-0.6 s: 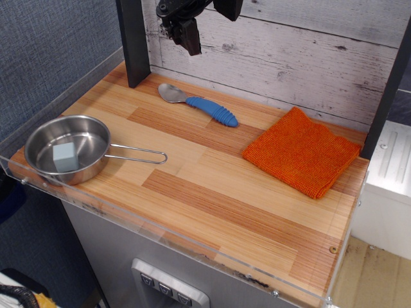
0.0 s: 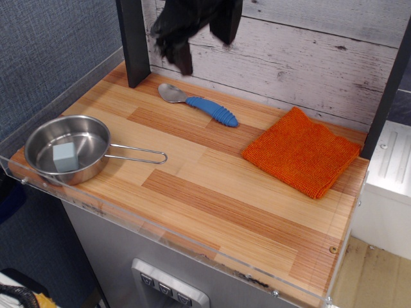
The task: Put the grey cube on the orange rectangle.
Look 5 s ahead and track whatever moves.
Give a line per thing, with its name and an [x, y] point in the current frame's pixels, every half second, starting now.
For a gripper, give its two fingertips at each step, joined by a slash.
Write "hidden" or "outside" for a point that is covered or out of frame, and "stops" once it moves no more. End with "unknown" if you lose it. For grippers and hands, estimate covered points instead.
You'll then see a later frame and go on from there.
black robot gripper: [186, 74]/[228, 44] [130, 89]/[178, 62] [73, 104]/[128, 81] [27, 121]/[84, 99] [9, 143]/[62, 120] [6, 157]/[56, 135] [16, 156]/[64, 137] [34, 148]/[79, 131] [43, 159]/[88, 142] [48, 168]/[91, 152] [56, 168]/[89, 156]

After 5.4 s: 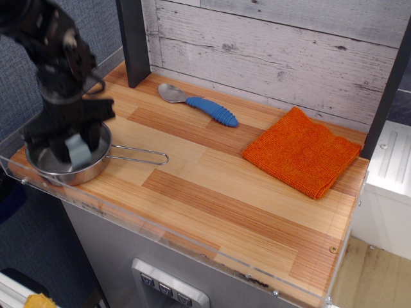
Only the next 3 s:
grey cube: [78, 150] [91, 87] [155, 74] [234, 85] [291, 117] [299, 146] [300, 150]
black robot gripper: [64, 162]/[94, 151] [78, 101]/[109, 90] [141, 88]/[172, 78] [219, 95]/[248, 86] [277, 125]/[306, 117] [287, 155]/[315, 148] [278, 166]/[319, 156]

